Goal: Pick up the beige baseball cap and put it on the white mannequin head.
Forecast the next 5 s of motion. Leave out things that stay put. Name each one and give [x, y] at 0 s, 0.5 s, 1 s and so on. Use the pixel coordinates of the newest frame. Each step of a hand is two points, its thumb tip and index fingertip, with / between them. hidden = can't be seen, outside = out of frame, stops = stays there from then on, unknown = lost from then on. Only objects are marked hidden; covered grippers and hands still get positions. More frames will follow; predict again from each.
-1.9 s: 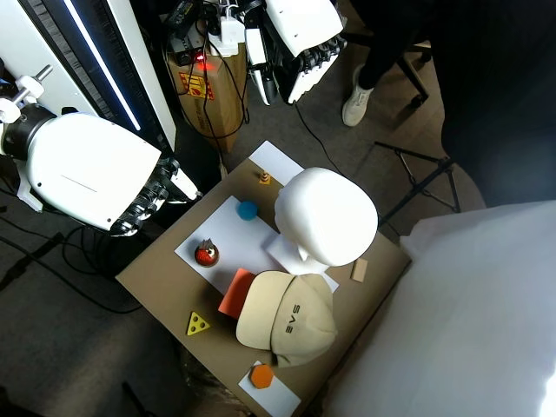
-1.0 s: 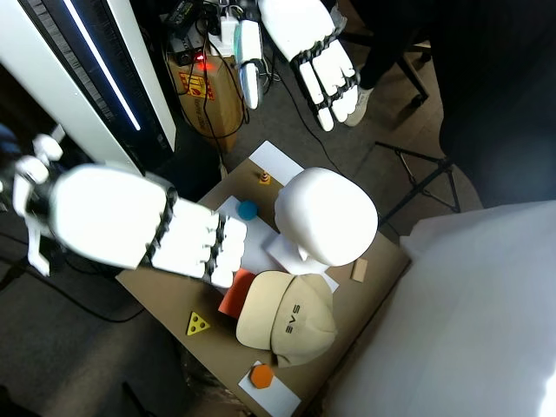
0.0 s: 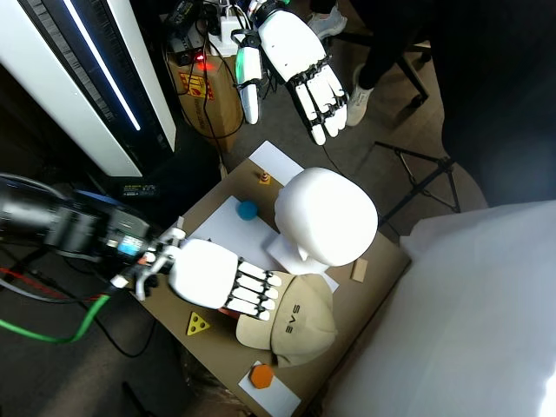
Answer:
beige baseball cap: [288, 317] [288, 317] [288, 317] [288, 317] [288, 317] [286, 317] [276, 318] [294, 328] [363, 382] [396, 294] [385, 245]
left white robot hand: [242, 275]/[281, 281] [255, 296]/[288, 307] [266, 304]/[297, 313] [272, 299]/[301, 306] [270, 303]/[300, 309] [269, 304]/[291, 307] [266, 307]/[280, 307] [306, 332]/[324, 337] [372, 374]/[395, 393] [375, 261]/[398, 259] [357, 209]/[376, 200]

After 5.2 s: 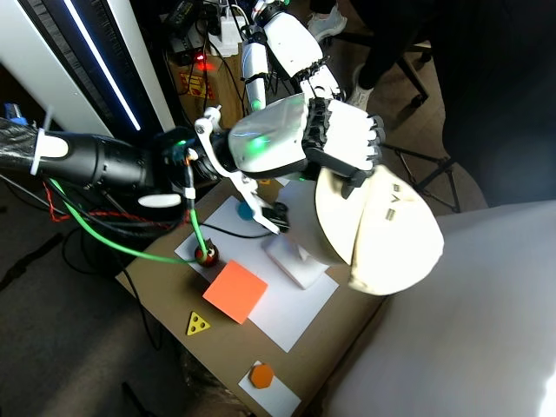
beige baseball cap: [381, 226] [354, 218] [332, 210] [319, 205] stops
left white robot hand: [349, 189]/[367, 176] [314, 181]/[331, 170] [284, 180]/[300, 171] [266, 179]/[283, 172] [262, 182]/[280, 175] [262, 181]/[280, 177] [256, 168]/[280, 166] [244, 151]/[278, 153] [240, 169]/[277, 193] [222, 181]/[249, 207] [204, 176]/[220, 185]
right white robot hand: [259, 114]/[322, 137] [261, 113]/[326, 135] [268, 109]/[330, 129] [272, 106]/[332, 125] [271, 107]/[331, 126] [266, 111]/[326, 131] [263, 114]/[323, 134] [261, 115]/[322, 135] [258, 116]/[321, 136] [262, 98]/[329, 114] [253, 89]/[289, 92]

